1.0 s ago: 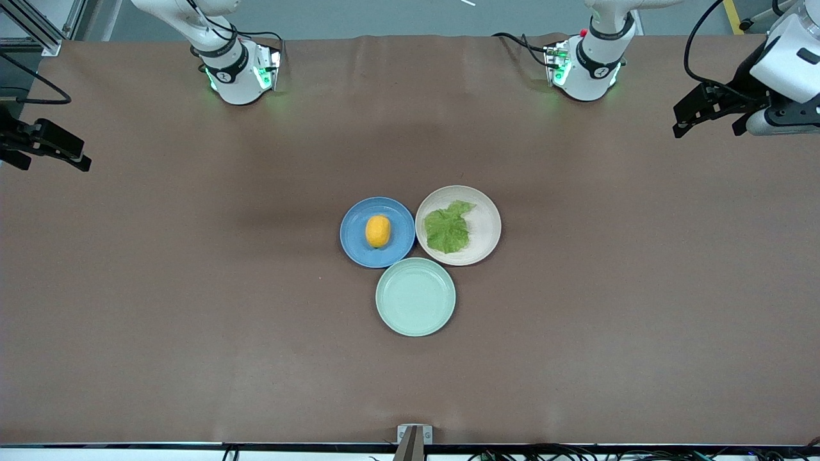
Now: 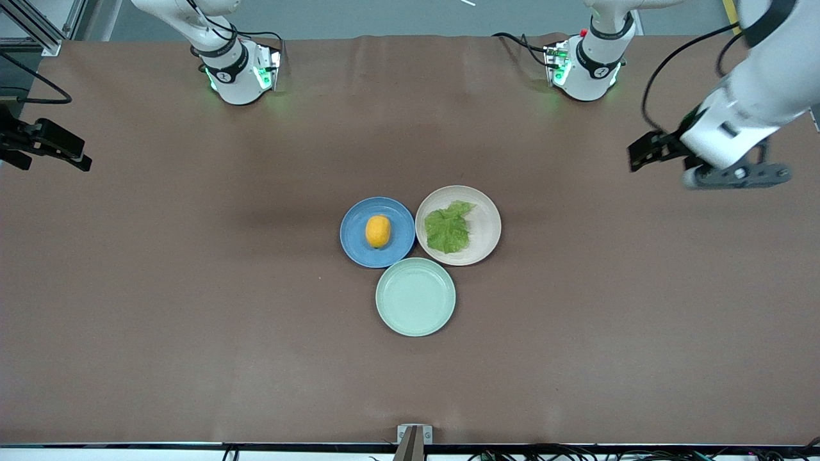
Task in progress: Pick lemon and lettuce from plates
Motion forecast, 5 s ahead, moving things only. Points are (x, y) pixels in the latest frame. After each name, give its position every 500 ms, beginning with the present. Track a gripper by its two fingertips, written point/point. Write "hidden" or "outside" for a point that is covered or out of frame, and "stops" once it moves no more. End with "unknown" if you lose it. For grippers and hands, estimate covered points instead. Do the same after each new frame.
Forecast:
yellow lemon: (378, 232) (378, 232) (378, 232) (378, 232) (378, 232) (378, 232) (355, 233) (291, 235) (227, 237) (156, 246) (152, 245)
green lettuce leaf: (448, 228) (448, 228) (448, 228) (448, 228) (448, 228) (448, 228) (463, 233) (504, 245) (545, 258) (589, 266) (594, 275)
robot's left gripper: (634, 167)/(683, 166) (530, 209)/(568, 198) (478, 224)/(508, 205) (465, 226)/(482, 203) (456, 234)/(465, 209) (457, 234)/(464, 212) (459, 227)/(460, 223) (476, 240)/(476, 238) (555, 258)/(556, 257) (613, 268)/(614, 266) (613, 284)/(619, 267)
robot's right gripper: (32, 165)/(87, 165) (145, 177)/(196, 173) (270, 190)/(316, 187) (350, 207)/(388, 204) (356, 219)/(391, 218) (360, 227)/(393, 227) (369, 229)/(391, 229) (357, 225)/(379, 225) (231, 224)/(257, 223) (148, 240)/(171, 238) (140, 241)/(162, 240)

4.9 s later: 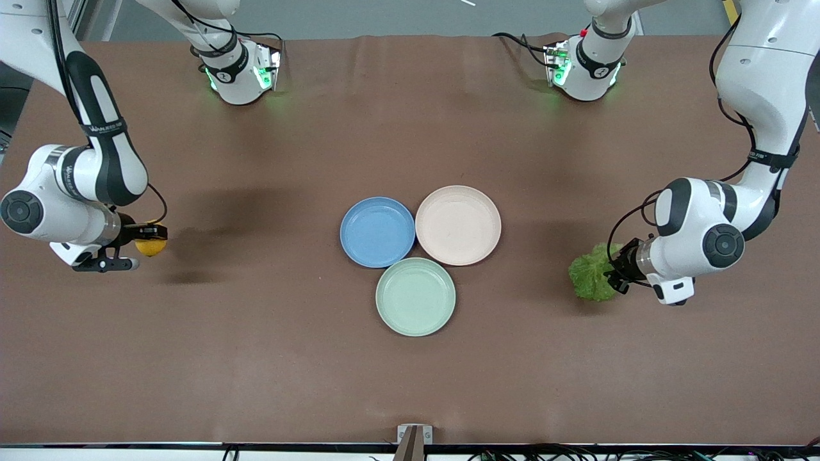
robot's left gripper: (608, 276)/(612, 266) (646, 292)/(663, 259) (698, 268)/(733, 242) (753, 210)/(806, 194) (746, 174)/(801, 160) (739, 162)/(794, 152) (733, 166)/(788, 160) (733, 164)/(789, 160) (734, 162)/(791, 159) (712, 160)/(768, 160) (689, 147)/(745, 149)
robot's right gripper: (142, 237)/(164, 236) (146, 245)/(167, 244) (128, 245)/(161, 243) (78, 194)/(125, 189) (96, 174)/(142, 169) (67, 170)/(118, 164) (47, 168)/(101, 162) (25, 165)/(82, 160) (26, 171)/(83, 167) stops

